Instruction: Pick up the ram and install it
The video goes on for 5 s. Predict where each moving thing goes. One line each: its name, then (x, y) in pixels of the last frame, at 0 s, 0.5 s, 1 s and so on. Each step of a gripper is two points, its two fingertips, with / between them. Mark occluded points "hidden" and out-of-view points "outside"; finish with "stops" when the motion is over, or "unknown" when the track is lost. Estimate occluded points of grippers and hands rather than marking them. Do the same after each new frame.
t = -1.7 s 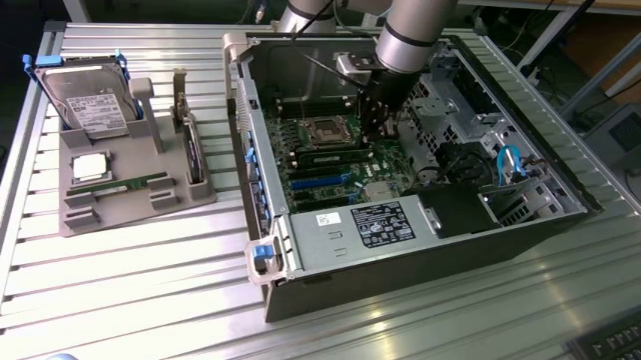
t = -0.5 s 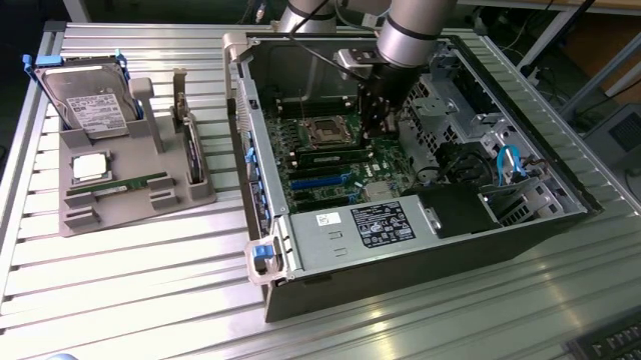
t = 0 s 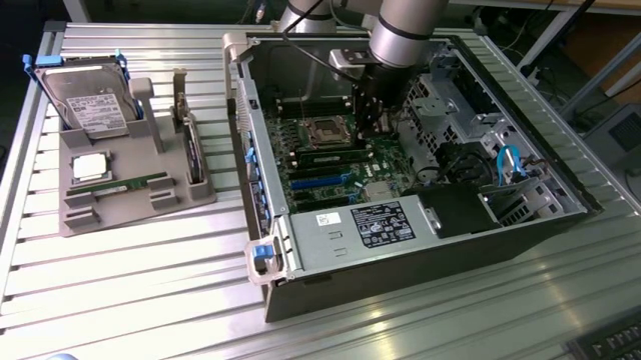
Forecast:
black robot gripper: (360, 144)/(360, 140) (357, 141)/(357, 137) (352, 140)/(352, 136) (347, 141)/(347, 137) (344, 141)/(344, 137) (342, 142)/(342, 138) (339, 142)/(339, 138) (336, 143)/(336, 139) (334, 144)/(334, 140) (331, 145)/(331, 141) (328, 146)/(328, 142)

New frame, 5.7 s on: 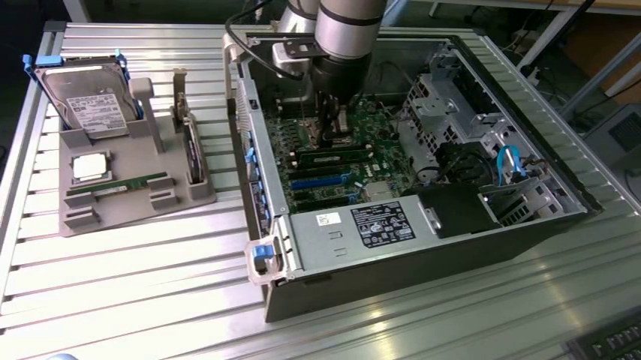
black robot gripper: (324, 147)/(324, 143) (321, 147)/(321, 143) (319, 148)/(319, 144) (317, 149)/(317, 145) (316, 149)/(316, 145) (315, 150)/(315, 146) stops

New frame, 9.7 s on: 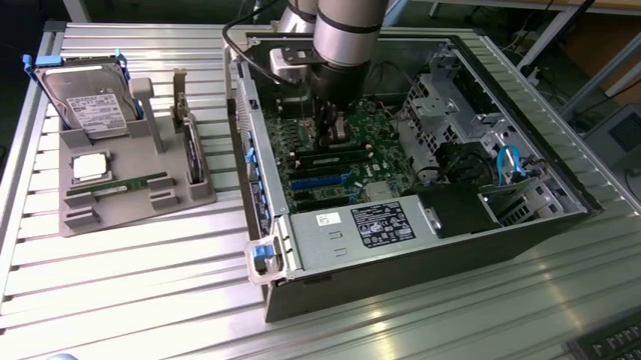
black robot gripper: (322, 150)/(322, 146) (331, 149)/(331, 145) (340, 148)/(340, 144) (345, 145)/(345, 141) (347, 141)/(347, 137) (350, 135)/(350, 131) stops

